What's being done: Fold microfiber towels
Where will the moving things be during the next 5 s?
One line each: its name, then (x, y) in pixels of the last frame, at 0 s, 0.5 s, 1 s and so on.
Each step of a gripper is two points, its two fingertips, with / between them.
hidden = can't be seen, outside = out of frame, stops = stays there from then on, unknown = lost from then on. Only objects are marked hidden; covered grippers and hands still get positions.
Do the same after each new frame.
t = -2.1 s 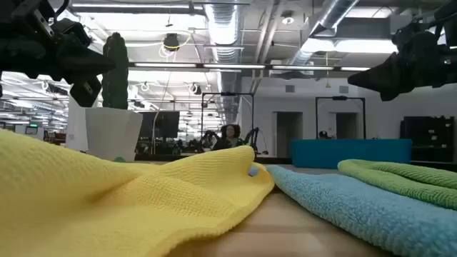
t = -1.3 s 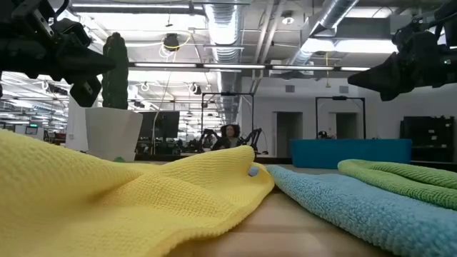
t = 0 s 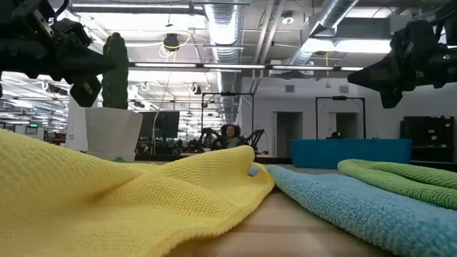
robot's left gripper: (115, 66)/(115, 66) (126, 72)/(126, 72) (127, 73)/(127, 73) (128, 72)/(128, 70) (137, 47)/(133, 28) (173, 97)/(171, 88) (164, 157)/(161, 158) (150, 168)/(145, 170) (155, 165)/(150, 168) (155, 177)/(153, 179) (158, 160)/(158, 160)
robot's right gripper: (349, 78)/(348, 80) (349, 77)/(348, 79) (349, 77)/(348, 80) (348, 76)/(348, 79) (351, 76)/(348, 84) (352, 75)/(348, 86) (352, 75)/(348, 86) (352, 75)/(348, 86) (352, 75)/(348, 86) (351, 75)/(348, 86) (347, 84)/(346, 94)

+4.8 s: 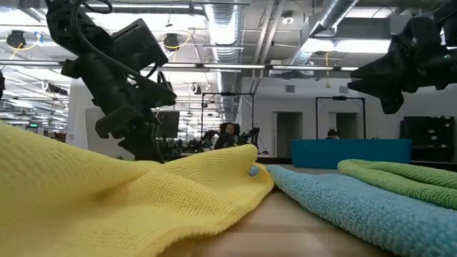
yellow microfiber towel: (123, 192) (111, 183) (109, 186) (108, 190) (107, 193) (107, 193) (107, 193) (112, 190) (121, 186) (130, 182) (189, 156)
robot's left gripper: (157, 172)/(157, 172) (154, 151)/(154, 151) (145, 146)/(145, 146) (126, 141)/(126, 141) (124, 139)/(124, 139) (125, 139)/(125, 139) (126, 139)/(126, 139) (128, 139)/(128, 139) (128, 139)/(128, 139) (130, 138)/(130, 138) (163, 103)/(163, 103)
robot's right gripper: (350, 77)/(348, 88) (332, 79)/(333, 88) (289, 106)/(293, 111) (238, 120)/(246, 123) (225, 144)/(236, 145) (225, 157)/(236, 157) (223, 155)/(234, 155) (223, 165)/(234, 163) (225, 165)/(231, 164) (227, 136)/(227, 136) (244, 81)/(244, 81)

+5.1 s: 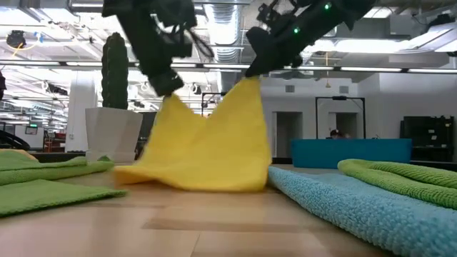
yellow microfiber towel: (207, 148) (237, 99) (244, 101) (239, 88) (229, 99) (226, 92) (210, 109) (206, 121) (205, 131) (206, 132) (206, 134)
robot's left gripper: (169, 92)/(169, 92) (179, 60)/(179, 60) (190, 45)/(190, 45) (181, 21)/(181, 21) (171, 48)/(171, 48) (172, 46)/(172, 46) (148, 79)/(148, 79) (140, 85)/(140, 85) (132, 88)/(132, 88) (128, 90)/(128, 90) (143, 96)/(143, 96)
robot's right gripper: (248, 74)/(248, 74) (269, 30)/(269, 30) (270, 4)/(270, 4) outside (266, 26)/(266, 26) (261, 22)/(261, 22) (243, 52)/(243, 52) (249, 71)/(249, 71) (263, 89)/(263, 89) (270, 87)/(270, 87) (266, 101)/(266, 101)

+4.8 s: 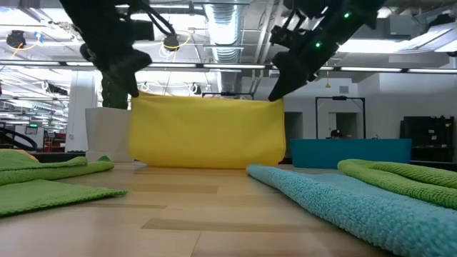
yellow microfiber towel: (206, 133) (205, 137) (206, 138) (204, 141) (203, 145) (206, 146) stops
robot's left gripper: (136, 94)/(136, 94) (143, 99)/(143, 99) (154, 102)/(154, 102) (157, 104)/(157, 104) (162, 107)/(162, 107) (164, 115)/(164, 116) (159, 116)/(159, 116) (158, 117)/(158, 117) (156, 117)/(156, 118) (157, 119)/(157, 119) (161, 121)/(161, 121)
robot's right gripper: (270, 100)/(270, 99) (262, 107)/(263, 107) (260, 127)/(260, 126) (263, 118)/(263, 118) (264, 122)/(264, 122) (266, 127)/(266, 127) (263, 125)/(263, 125) (262, 125)/(263, 125) (261, 129)/(261, 129) (261, 137)/(261, 137) (261, 133)/(262, 133)

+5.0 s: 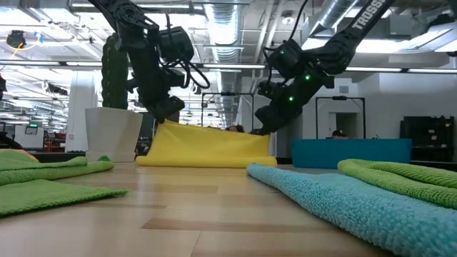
yellow microfiber towel: (205, 149) (206, 151) (206, 157) (206, 161) stops
robot's left gripper: (161, 121)/(161, 121) (160, 128)/(160, 128) (162, 129)/(163, 129) (166, 126)/(169, 130) (186, 114)/(190, 114) (174, 132)/(174, 132) (161, 143)/(161, 143) (153, 149)/(153, 149) (150, 151)/(150, 151) (141, 159)/(141, 159) (138, 162)/(138, 162)
robot's right gripper: (261, 133)/(262, 133) (262, 134)/(262, 133) (262, 135)/(264, 134) (261, 136)/(264, 134) (257, 125)/(259, 125) (263, 135)/(264, 135) (257, 147)/(258, 147) (262, 166)/(263, 166) stops

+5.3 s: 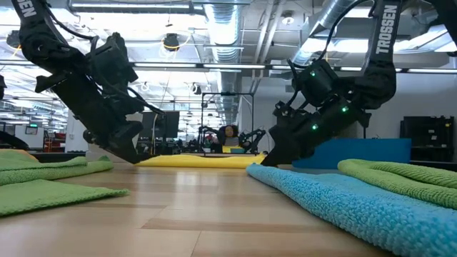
light blue microfiber towel: (370, 203) (370, 203) (370, 203) (370, 203) (370, 203) (386, 205) (424, 203) stops
green ribbed microfiber towel: (410, 180) (410, 180) (410, 180) (410, 180) (410, 180) (433, 181) hidden hidden hidden hidden hidden
robot's left gripper: (136, 163)/(136, 163) (132, 173)/(132, 173) (108, 174)/(108, 174) (102, 163)/(102, 163) (127, 126)/(127, 126) (141, 114)/(141, 114) (161, 96)/(161, 96) (187, 139)/(187, 139) (187, 153)/(187, 153) (179, 165)/(179, 165) (178, 169)/(178, 169)
robot's right gripper: (262, 166)/(262, 166) (262, 169)/(262, 169) (263, 176)/(263, 176) (264, 153)/(265, 153) (270, 132)/(270, 132) (327, 182)/(328, 182) (368, 144)/(368, 143) (269, 107)/(269, 107) (233, 153)/(233, 153) (236, 165)/(237, 165) (208, 151)/(208, 151)

